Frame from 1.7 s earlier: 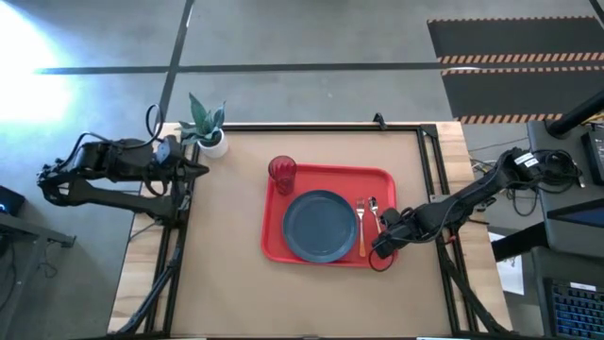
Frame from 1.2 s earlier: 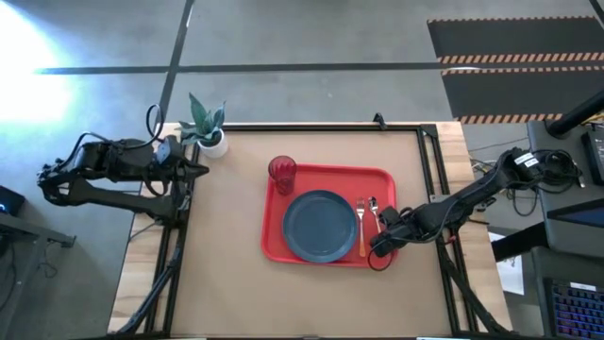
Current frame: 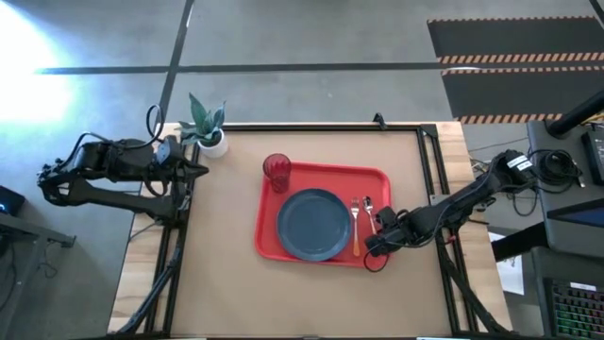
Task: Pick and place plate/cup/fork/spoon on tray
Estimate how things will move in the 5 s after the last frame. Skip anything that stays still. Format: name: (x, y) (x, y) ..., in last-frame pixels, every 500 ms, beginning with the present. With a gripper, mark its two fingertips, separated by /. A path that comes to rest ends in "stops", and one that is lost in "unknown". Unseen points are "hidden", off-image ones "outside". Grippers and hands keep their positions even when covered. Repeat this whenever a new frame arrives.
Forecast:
orange-handled fork: (356, 227) (355, 227) (355, 227) (355, 227) (355, 227) (355, 227) (363, 231) stops
orange-handled spoon: (371, 220) (370, 220) (369, 220) (369, 220) (369, 220) (369, 220) (378, 224) stops
robot's left gripper: (211, 171)/(211, 171) (210, 170)/(210, 170) (209, 170)/(209, 170) (209, 170)/(209, 170) (210, 170)/(210, 170) (209, 170)/(209, 170) (210, 170)/(210, 170) (214, 171)/(214, 171) (225, 197)/(225, 197) (268, 237)/(268, 237) (281, 246)/(281, 246)
robot's right gripper: (379, 236)/(379, 236) (373, 238)/(373, 238) (370, 234)/(370, 234) (389, 227)/(389, 227) (379, 232)/(380, 231) (378, 247)/(378, 247) (397, 244)/(397, 244) (358, 238)/(359, 238) (369, 202)/(369, 202) (386, 168)/(386, 168) (386, 169)/(386, 169)

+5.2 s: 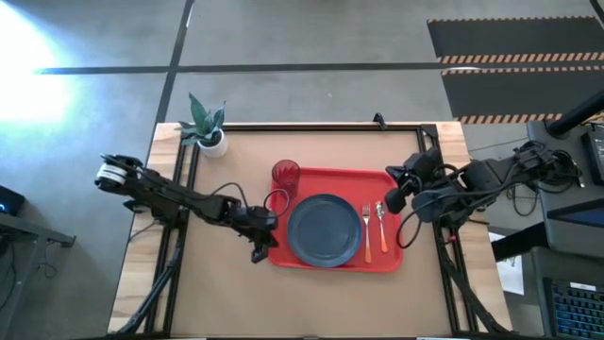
red tray: (333, 219) (333, 219) (327, 223) (323, 228) stops
dark blue plate: (324, 230) (324, 230) (317, 234) (312, 241) stops
red translucent cup: (286, 178) (286, 178) (279, 182) (273, 189) stops
orange-handled fork: (367, 233) (367, 233) (360, 238) (356, 243) stops
orange-handled spoon: (382, 226) (382, 226) (374, 230) (371, 234) stops
robot's left gripper: (280, 246)/(280, 246) (279, 249)/(279, 249) (273, 252)/(273, 252) (267, 264)/(267, 264) (268, 265)/(268, 265) (262, 217)/(262, 217) (239, 193)/(239, 193) (239, 194)/(239, 194) (237, 193)/(237, 193) stops
robot's right gripper: (386, 169)/(386, 169) (387, 168)/(387, 168) (388, 168)/(388, 168) (389, 169)/(389, 169) (389, 176)/(389, 176) (403, 218)/(403, 218) (400, 234)/(400, 234) (394, 237)/(394, 237) (392, 238)/(393, 238) (393, 239)/(393, 238) (387, 221)/(388, 221)

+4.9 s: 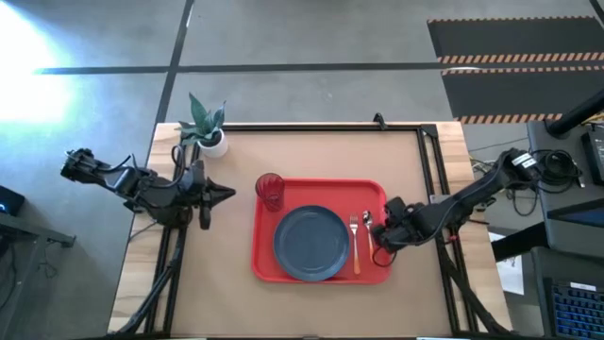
robot's left gripper: (234, 191)/(234, 191) (231, 190)/(231, 190) (207, 177)/(207, 177) (209, 184)/(209, 184) (216, 193)/(216, 193) (229, 208)/(229, 208) (229, 213)/(229, 213) stops
robot's right gripper: (388, 222)/(388, 222) (365, 208)/(365, 208) (376, 184)/(376, 184) (406, 184)/(406, 184) (414, 188)/(414, 188) (415, 191)/(415, 191) (414, 197)/(414, 197) (404, 204)/(404, 204) (384, 212)/(384, 212) (380, 217)/(380, 217) (380, 215)/(380, 215)

